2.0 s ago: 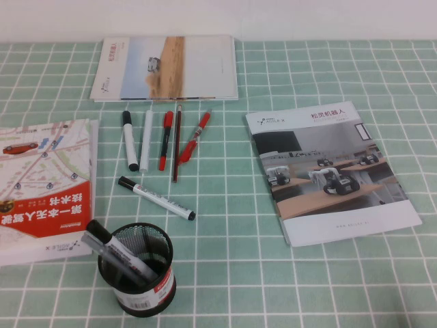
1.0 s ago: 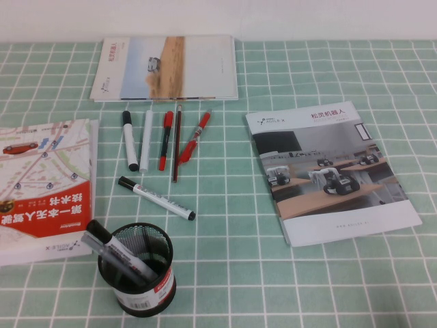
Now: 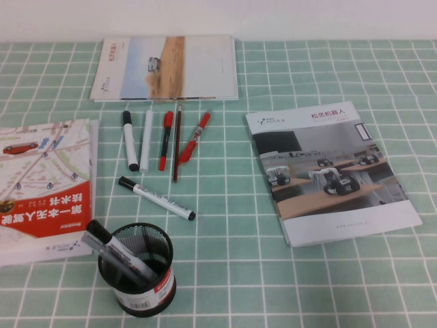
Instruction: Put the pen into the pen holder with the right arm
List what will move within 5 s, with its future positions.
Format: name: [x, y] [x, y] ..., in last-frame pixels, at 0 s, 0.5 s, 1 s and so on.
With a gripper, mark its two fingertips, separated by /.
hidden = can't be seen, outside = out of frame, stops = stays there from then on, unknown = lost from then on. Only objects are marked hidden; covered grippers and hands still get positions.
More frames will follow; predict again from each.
white marker with black cap: [157, 198] [157, 198] [157, 198] [157, 198] [157, 198] [158, 197] [161, 185] [175, 151] [186, 125] [173, 135] [150, 172]
robot's right gripper: outside [380, 194]/[380, 194] [258, 171]/[258, 171] [181, 182]/[190, 175] [153, 204]/[162, 192] [155, 206]/[164, 195] [162, 202]/[166, 197] [165, 129]/[171, 123] [197, 130]/[205, 124] [170, 162]/[178, 153] [124, 224]/[131, 215]

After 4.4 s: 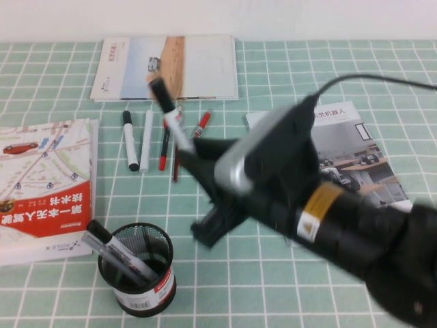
white marker with black cap: [178, 128] [155, 165] [132, 202] [130, 240] [142, 242] stops
robot's right gripper: [182, 153]/[191, 145] [128, 207]/[135, 197] [112, 233]/[119, 224] [119, 246]/[133, 229] [154, 211]/[156, 208] [317, 244]/[317, 244] [354, 274]/[354, 274] outside outside outside outside

